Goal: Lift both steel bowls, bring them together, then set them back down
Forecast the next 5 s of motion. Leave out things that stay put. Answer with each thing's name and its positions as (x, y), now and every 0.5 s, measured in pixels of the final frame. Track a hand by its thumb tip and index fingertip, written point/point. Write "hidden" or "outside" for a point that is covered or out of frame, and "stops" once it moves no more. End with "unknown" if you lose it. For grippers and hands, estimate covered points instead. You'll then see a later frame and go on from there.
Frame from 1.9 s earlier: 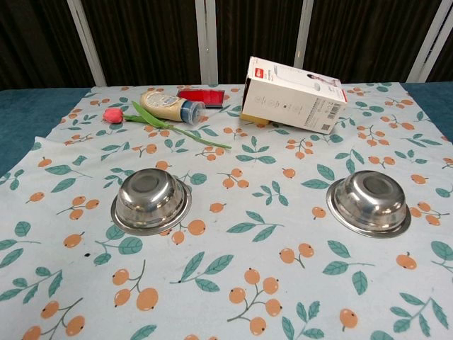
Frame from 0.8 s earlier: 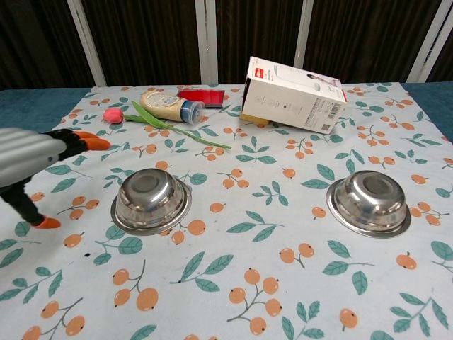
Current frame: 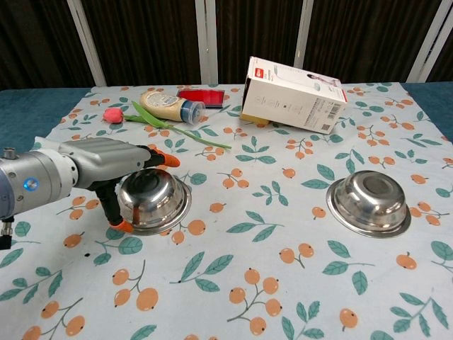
steel bowl: (151, 202) (155, 199) (163, 190) (142, 138) (130, 105) (128, 100) (130, 100) (125, 99) (125, 100) (128, 104) (131, 106)
steel bowl: (369, 204) (369, 204) (369, 204) (369, 204) (369, 204) (369, 204) (369, 204) (373, 207) (385, 210) (392, 214) (388, 209)
left robot hand: (132, 229)/(178, 164) (145, 229)/(186, 171) (154, 220)/(191, 166) (131, 172)/(173, 109) (118, 141)/(160, 74) (117, 135)/(157, 71) (120, 133)/(159, 70) (115, 133)/(153, 71) (115, 135)/(154, 72) (118, 138)/(157, 75) (121, 140)/(160, 77)
right robot hand: outside outside outside outside (437, 196)/(412, 133) (406, 217)/(365, 154) (382, 226)/(341, 164) (377, 230)/(336, 169) (389, 233)/(345, 170) (395, 236)/(355, 183) (392, 232)/(354, 183)

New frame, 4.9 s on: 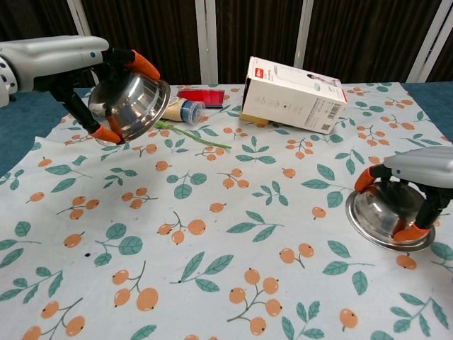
steel bowl: (130, 107) (137, 104) (161, 70) (196, 47) (226, 34) (256, 33) (280, 39) (291, 40) (276, 28) (281, 26) (293, 30)
steel bowl: (391, 215) (377, 187) (373, 108) (364, 45) (346, 36) (327, 42) (322, 41) (333, 37) (343, 38) (331, 40) (323, 40)
left robot hand: (120, 140)/(159, 78) (128, 139)/(166, 74) (155, 109)/(186, 29) (193, 93)/(220, 4) (226, 81)/(251, 0) (257, 81)/(281, 0) (282, 89)/(307, 0) (293, 91)/(319, 0) (276, 76)/(308, 0) (282, 71)/(314, 0) (295, 74)/(326, 0)
right robot hand: (394, 237)/(356, 189) (382, 209)/(347, 157) (374, 111)/(357, 69) (384, 26)/(368, 12) (369, 1)/(357, 0) (346, 1)/(339, 0) (344, 0)/(334, 0) (359, 0)/(345, 0) (368, 0)/(355, 0) (359, 0)/(347, 0) (353, 0)/(340, 0)

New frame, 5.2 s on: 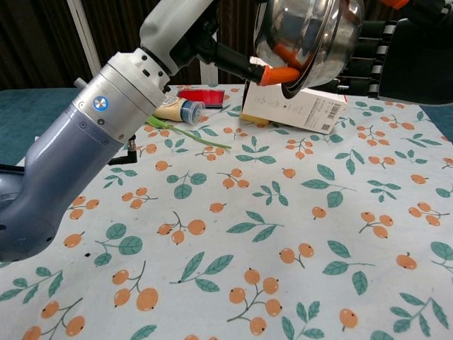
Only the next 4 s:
steel bowl: (296, 30) (275, 28) (212, 69) (155, 169) (127, 198) (118, 212) (118, 217) stops
steel bowl: (325, 40) (367, 25) (410, 64) (429, 162) (420, 204) (417, 212) (415, 224) (414, 232) (414, 232)
left robot hand: (298, 74)/(329, 0) (274, 75)/(307, 0) (204, 117)/(240, 16) (141, 205)/(184, 138) (110, 231)/(159, 166) (100, 242)/(155, 169) (100, 239)/(156, 167) (95, 227)/(149, 146) (81, 217)/(136, 129)
right robot hand: (355, 0)/(341, 0) (396, 0)/(379, 0) (411, 61)/(393, 23) (438, 185)/(407, 130) (435, 231)/(389, 170) (433, 240)/(380, 163) (428, 252)/(376, 174) (421, 246)/(374, 159) (420, 225)/(377, 130)

